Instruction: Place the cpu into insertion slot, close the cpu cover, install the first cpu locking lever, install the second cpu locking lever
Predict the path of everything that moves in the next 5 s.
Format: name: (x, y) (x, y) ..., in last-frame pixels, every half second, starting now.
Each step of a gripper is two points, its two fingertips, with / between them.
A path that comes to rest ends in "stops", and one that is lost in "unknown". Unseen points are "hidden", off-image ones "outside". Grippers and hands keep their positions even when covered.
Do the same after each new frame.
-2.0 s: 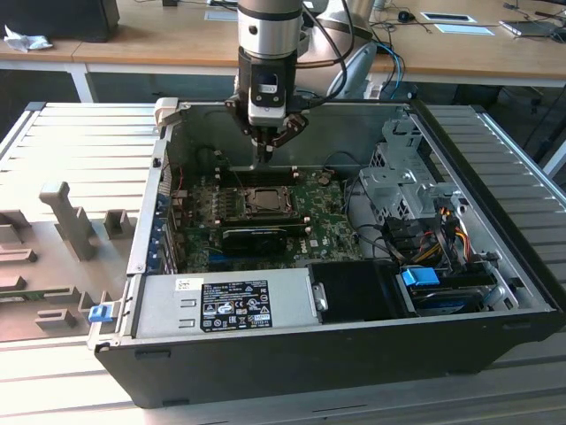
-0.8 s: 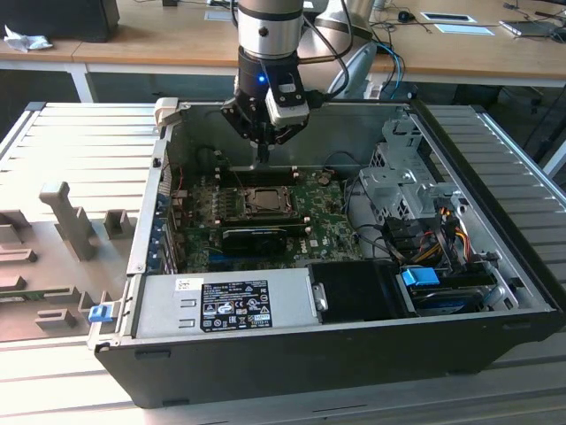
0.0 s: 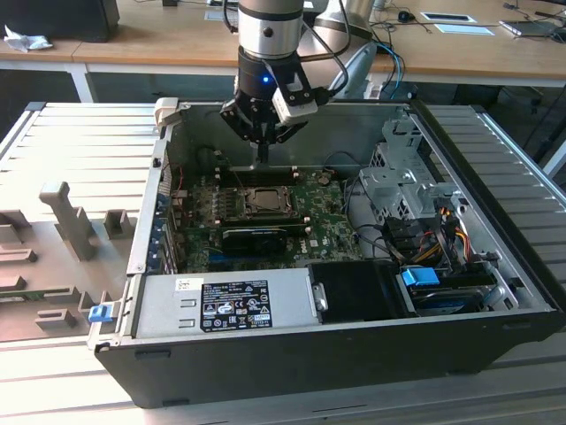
gripper: (264, 172)/(263, 172) (264, 172)/(263, 172) (263, 172)/(263, 172) (263, 172)/(263, 173) (255, 174)/(255, 174) (247, 176)/(247, 176) (244, 177)/(244, 177) (244, 178)/(244, 178) (242, 181)/(242, 181) (239, 183)/(239, 183) (238, 183)/(238, 183)

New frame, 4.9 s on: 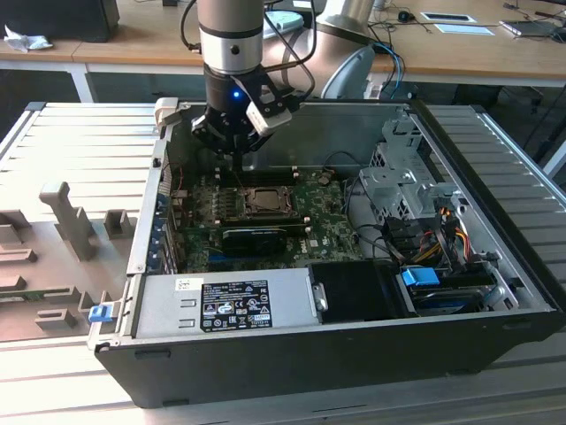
gripper: (238, 183)/(238, 183) (238, 184)/(237, 184) (236, 184)/(236, 184) (224, 187)/(224, 187) (223, 186)/(223, 186) (222, 182)/(222, 182) (222, 180)/(222, 180) (222, 180)/(222, 180) (223, 180)/(223, 180) (229, 180)/(229, 180) (238, 179)/(237, 179)

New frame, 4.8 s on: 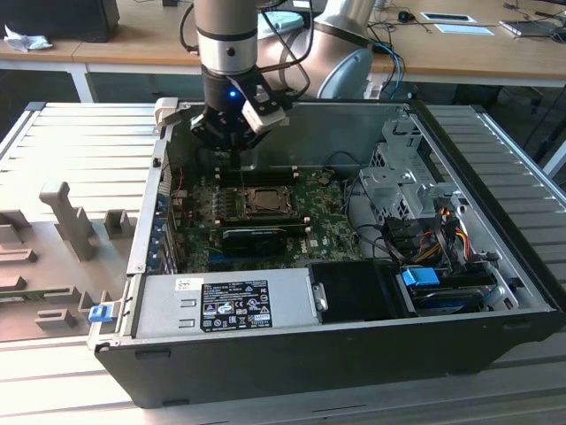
metal cpu locking lever: (241, 173) (254, 177) (262, 180) (262, 180) (262, 180) (262, 180) (263, 181) (264, 183) (264, 184) stops
gripper: (234, 179)/(234, 179) (248, 179)/(247, 179) (257, 178)/(256, 178) (259, 180)/(259, 180) (261, 184)/(261, 184) (265, 183)/(265, 184) (268, 185)/(268, 185) (272, 186)/(271, 186) (275, 187)/(275, 187) (276, 190)/(276, 190) (277, 192)/(277, 192)

